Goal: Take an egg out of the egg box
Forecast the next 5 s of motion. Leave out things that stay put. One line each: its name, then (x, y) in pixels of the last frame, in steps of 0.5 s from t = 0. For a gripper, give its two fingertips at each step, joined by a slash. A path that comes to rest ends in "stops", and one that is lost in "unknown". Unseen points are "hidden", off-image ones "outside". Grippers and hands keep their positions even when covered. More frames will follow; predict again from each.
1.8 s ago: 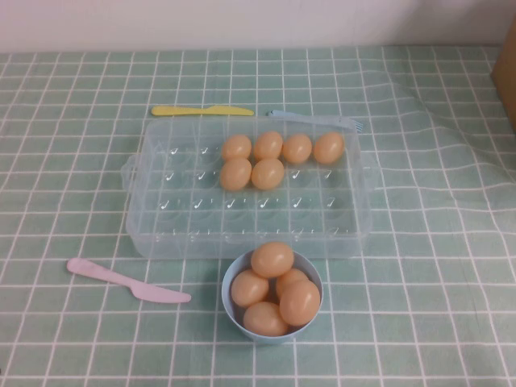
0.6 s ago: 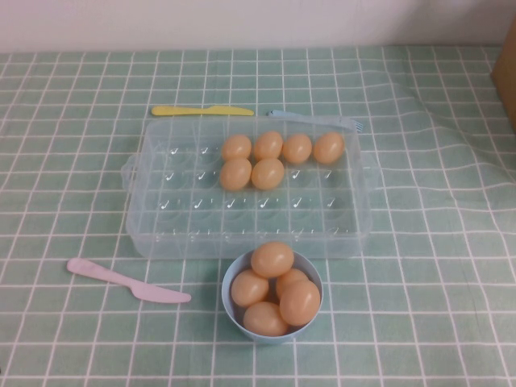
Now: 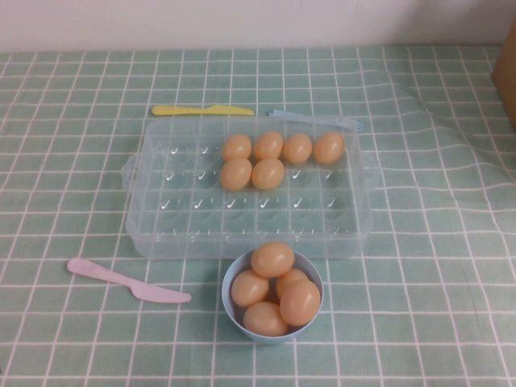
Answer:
robot's right gripper: outside outside (445, 245)/(445, 245) (320, 194)/(320, 194) (304, 177)/(313, 167) (321, 161)/(334, 131) (317, 168)/(323, 136) (318, 169)/(325, 137) stops

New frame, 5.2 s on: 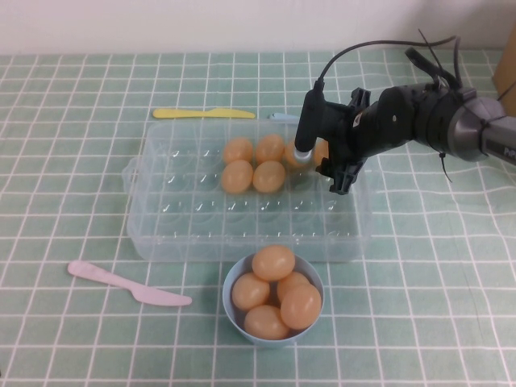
brown egg: (329, 152) (329, 152) (327, 152) (327, 152) (327, 151) (326, 150) (326, 150) (325, 150) (326, 144) (320, 157) (301, 207)
robot's right gripper: (320, 166)/(328, 136) (323, 166)/(331, 135) (319, 165)/(329, 133) (318, 167)/(328, 135) (325, 168)/(332, 143) (324, 169)/(332, 142) (322, 167)/(333, 141) (321, 163)/(332, 141) (323, 164)/(333, 143) (326, 165)/(339, 145) (294, 158)/(312, 138)

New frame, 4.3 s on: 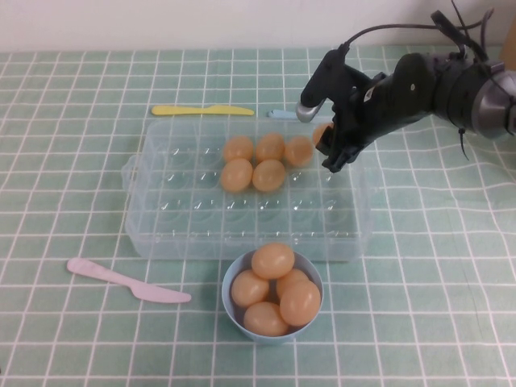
brown egg: (327, 137) (309, 187) (290, 237) (272, 286) (267, 306) (260, 303) (264, 297) (264, 297) (265, 298) (254, 299) (247, 299)
robot's right gripper: (323, 150)/(336, 130) (308, 152)/(324, 133) (265, 230)/(285, 208) (250, 291)/(276, 268) (249, 309)/(276, 289) (244, 308)/(269, 288) (248, 300)/(273, 280) (249, 299)/(274, 278) (251, 301)/(278, 278) (252, 303)/(281, 278) (268, 276)/(277, 269)

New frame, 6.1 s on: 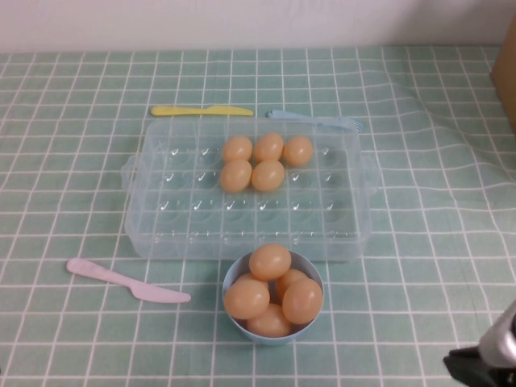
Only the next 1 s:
robot's right gripper: (454, 367)/(454, 367) outside outside

